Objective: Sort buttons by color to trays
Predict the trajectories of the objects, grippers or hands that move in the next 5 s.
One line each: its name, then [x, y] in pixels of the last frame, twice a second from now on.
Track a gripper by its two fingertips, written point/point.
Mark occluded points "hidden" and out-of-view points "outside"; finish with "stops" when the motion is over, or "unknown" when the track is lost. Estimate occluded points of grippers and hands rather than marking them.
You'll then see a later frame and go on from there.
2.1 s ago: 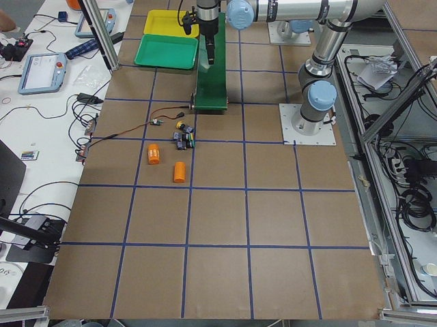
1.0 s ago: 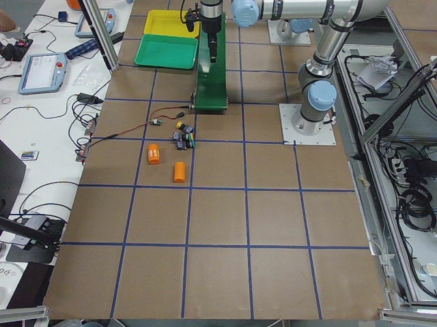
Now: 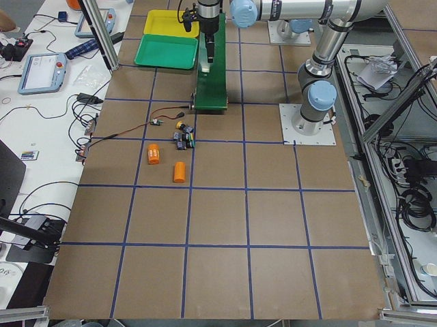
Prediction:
robot's left gripper: [210, 63]/[209, 50] [209, 64]/[207, 50] [208, 72]/[207, 58] [202, 99]/[202, 83] [193, 132]/[193, 115] [181, 155]/[186, 138] [177, 169]/[182, 152] [177, 174]/[180, 157] [178, 177]/[181, 160] stops

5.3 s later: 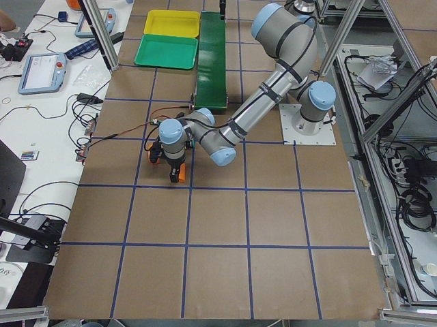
plain orange cylinder: [180, 172] [180, 161] [180, 136] [187, 110] [199, 94] [206, 93] [209, 93] [210, 93] [210, 90] [210, 87] [210, 84]
robot's left gripper: [177, 180]/[180, 163] [176, 179]/[179, 163] [173, 155]/[178, 139] [182, 111]/[186, 97] [198, 99]/[203, 86] [203, 99]/[208, 86] [206, 100]/[210, 87] [208, 97]/[212, 83] [204, 90]/[208, 75] [195, 102]/[197, 86] [189, 116]/[191, 100]
robot's right gripper: [222, 21]/[223, 11] [223, 23]/[223, 14] [223, 24]/[224, 14] [224, 24]/[224, 14] [224, 24]/[224, 14] [223, 23]/[224, 14] [224, 24]/[224, 14] [224, 24]/[224, 15] [223, 24]/[224, 15] [219, 14]/[220, 5] [216, 6]/outside

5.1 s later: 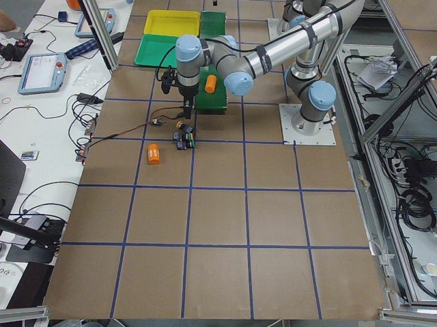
plain orange cylinder: [210, 84] [211, 81] [211, 78] [211, 75] [211, 72] [211, 70] [211, 67] [211, 65] [212, 62] [212, 59] [212, 58]
orange cylinder with white print: [154, 154] [154, 154] [154, 154] [154, 154] [154, 154] [154, 154] [154, 154] [154, 154] [154, 154] [153, 142] [160, 122]
robot's left gripper: [188, 118]/[190, 102] [171, 127]/[174, 110] [157, 143]/[159, 125] [152, 154]/[152, 137] [149, 156]/[148, 140] [150, 159]/[149, 143] [150, 160]/[150, 144] [151, 161]/[151, 145] [152, 162]/[152, 146] [149, 157]/[149, 142] [154, 122]/[155, 107]
robot's right gripper: [215, 6]/outside [215, 8]/outside [217, 9]/outside [217, 13]/[218, 4] [217, 14]/[218, 5] [218, 14]/[218, 5] [219, 18]/[220, 9] stops

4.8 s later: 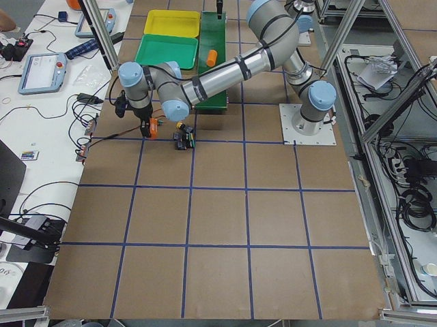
plain orange cylinder: [212, 58] hidden hidden hidden hidden hidden hidden [212, 44] hidden hidden [212, 35]
orange cylinder with white print: [152, 128] [171, 114] [190, 100] [201, 94] [206, 94] [209, 93] [210, 92] [210, 90] [210, 87] [211, 84] [211, 81]
robot's left gripper: [149, 138]/[150, 123] [164, 106]/[167, 92] [190, 101]/[192, 87] [200, 102]/[202, 89] [204, 101]/[206, 88] [207, 101]/[209, 87] [206, 96]/[208, 82] [198, 88]/[199, 73] [182, 112]/[182, 95] [170, 135]/[172, 119] [171, 143]/[174, 127]
robot's right gripper: [219, 20]/[220, 11] [219, 20]/[220, 11] [220, 20]/[220, 11] [220, 20]/[220, 11] [220, 20]/[220, 11] [222, 21]/[222, 12] [222, 22]/[223, 13] [222, 22]/[223, 13] [222, 22]/[223, 13] [223, 24]/[223, 14] [225, 28]/[225, 18]

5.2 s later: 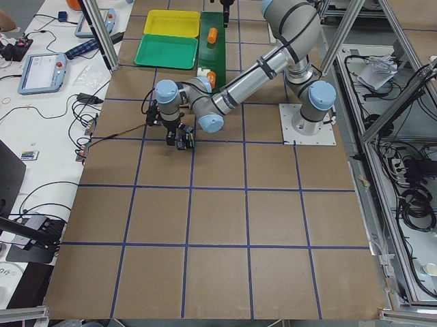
plain orange cylinder: [212, 35] [212, 33] [212, 31] [212, 29] [212, 27] [212, 25] [212, 23] [212, 22] [212, 20] [212, 17] [212, 15]
orange cylinder with white print: [211, 80] [211, 78] [211, 75] [211, 73] [211, 70] [211, 68] [211, 65] [211, 62] [211, 60] [211, 57] [212, 55]
green push button: [182, 136] [182, 136] [182, 136] [189, 122] [199, 104] [205, 97] [209, 96] [212, 95] [212, 93] hidden hidden
robot's left gripper: [173, 144]/[176, 128] [175, 146]/[178, 130] [176, 142]/[177, 135] [179, 129]/[181, 122] [191, 104]/[192, 98] [205, 103]/[206, 97] [206, 105]/[208, 94] [200, 99]/[203, 84] [188, 109]/[191, 93] [179, 120]/[187, 106] [177, 128]/[186, 115]

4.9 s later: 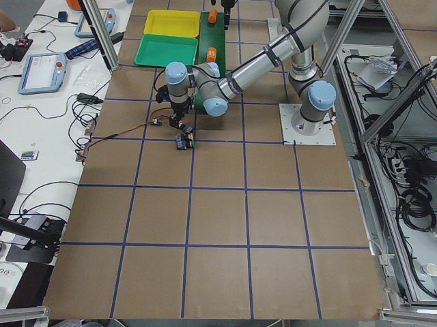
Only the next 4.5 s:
plain orange cylinder: [212, 16] [212, 14] [213, 12] [213, 10] [215, 9] [220, 8] stops
orange cylinder with white print: [212, 55] [212, 53] [212, 51] [212, 48] [212, 46] [212, 44] [212, 42] [212, 39] [212, 37] [212, 35]
green push button: hidden hidden hidden hidden [212, 76] [212, 74] hidden hidden hidden [213, 63]
yellow push button: [184, 127] [184, 127] [184, 127] [184, 127] [184, 126] [183, 122] [187, 108] [192, 99] [200, 97] [207, 95]
robot's left gripper: [177, 127]/[186, 114] [178, 131]/[187, 117] [180, 131]/[187, 120] [181, 132]/[188, 121] [182, 131]/[186, 125] [181, 126]/[184, 120] [183, 114]/[184, 107] [196, 101]/[196, 94] [206, 101]/[206, 94] [207, 103]/[207, 89]
robot's right gripper: [226, 30]/[226, 21] [226, 30]/[226, 21] [226, 31]/[226, 21] [225, 30]/[226, 21] [225, 30]/[226, 21] [226, 31]/[226, 21] [226, 31]/[226, 21] [225, 30]/[225, 21] [219, 20]/[219, 11] [222, 3]/outside

